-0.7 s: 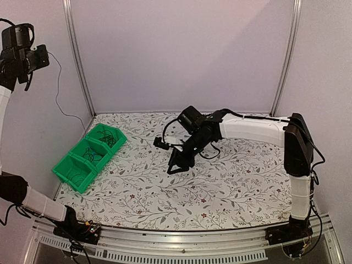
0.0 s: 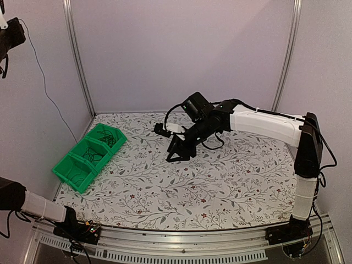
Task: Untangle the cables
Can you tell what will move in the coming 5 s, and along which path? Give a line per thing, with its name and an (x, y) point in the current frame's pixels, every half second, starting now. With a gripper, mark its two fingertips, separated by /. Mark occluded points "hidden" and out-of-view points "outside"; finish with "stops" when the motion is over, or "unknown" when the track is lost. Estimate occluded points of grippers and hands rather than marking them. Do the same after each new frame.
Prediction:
thin blue cable: (45, 88) (44, 96) (46, 99) (49, 99) (52, 102) (54, 117) (60, 138) (69, 152) (74, 168) (75, 174) (76, 177)
robot's left gripper: (18, 26)/(19, 25) (15, 20)/(16, 20) (20, 44)/(21, 44) (20, 48)/(21, 47) (16, 41)/(17, 40) (25, 66)/(26, 66) (37, 106)/(38, 106) (49, 129)/(50, 129) (57, 152)/(57, 152) (61, 174)/(62, 174) (62, 173)/(63, 173)
robot's right gripper: (168, 160)/(170, 152) (168, 160)/(169, 151) (168, 160)/(169, 151) (170, 163)/(171, 154) (170, 163)/(171, 154) (170, 163)/(171, 154) (170, 164)/(171, 155) (171, 165)/(172, 156) (171, 166)/(172, 157) (171, 166)/(172, 158) (171, 168)/(172, 160)

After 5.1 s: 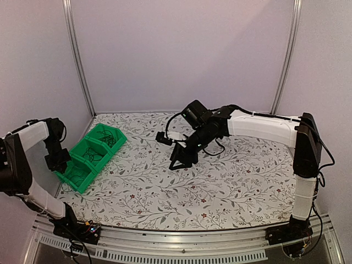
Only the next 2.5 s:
robot's left gripper: (62, 173)/(63, 172) (66, 172)/(73, 169) (51, 169)/(63, 161) (60, 190)/(69, 184) (66, 189)/(66, 189) (64, 165)/(65, 165)
robot's right gripper: (171, 168)/(172, 160) (172, 170)/(174, 162) (173, 158)/(175, 152) (175, 155)/(176, 150) (177, 153)/(178, 149) (177, 152)/(179, 148)

